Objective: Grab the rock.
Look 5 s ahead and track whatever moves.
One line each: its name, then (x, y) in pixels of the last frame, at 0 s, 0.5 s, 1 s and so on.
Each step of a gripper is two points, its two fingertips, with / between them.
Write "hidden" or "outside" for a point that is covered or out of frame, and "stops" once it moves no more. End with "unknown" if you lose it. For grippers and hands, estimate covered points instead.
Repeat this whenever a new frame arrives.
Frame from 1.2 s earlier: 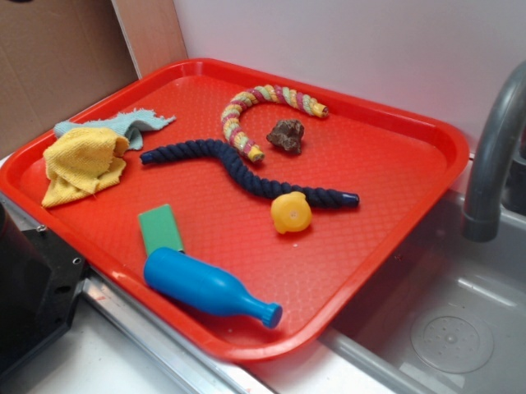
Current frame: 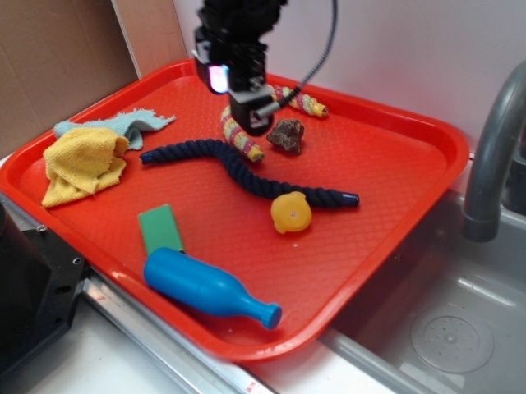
brown rock: (286, 135) (286, 135) (290, 141) (291, 149) (270, 153) (249, 155) (249, 155) hidden hidden hidden hidden
multicolored twisted rope: (263, 115) (263, 115) (263, 115) (263, 116) (260, 116) (257, 115) (257, 115) (257, 115) (255, 114) (252, 110) (252, 109)
navy blue rope: (246, 173) (246, 173) (246, 173) (246, 173) (235, 173) (225, 173) stops
robot's right gripper: (224, 93)/(255, 121) (245, 109)/(273, 135) (273, 126)/(300, 155) (300, 137)/(322, 161) (241, 124)/(261, 141) (143, 44)/(158, 48) (186, 83)/(208, 108) (220, 132)/(243, 164) (228, 140)/(252, 168) (233, 126)/(258, 153) (233, 98)/(257, 129)

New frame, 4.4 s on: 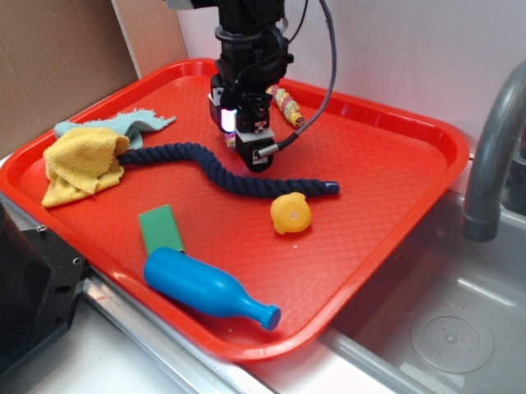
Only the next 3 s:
robot's right gripper: (233, 128)/(258, 156) (232, 104)/(257, 133) (247, 104)/(262, 137) (250, 125)/(264, 157) (264, 130)/(276, 153) (229, 80)/(253, 99) outside

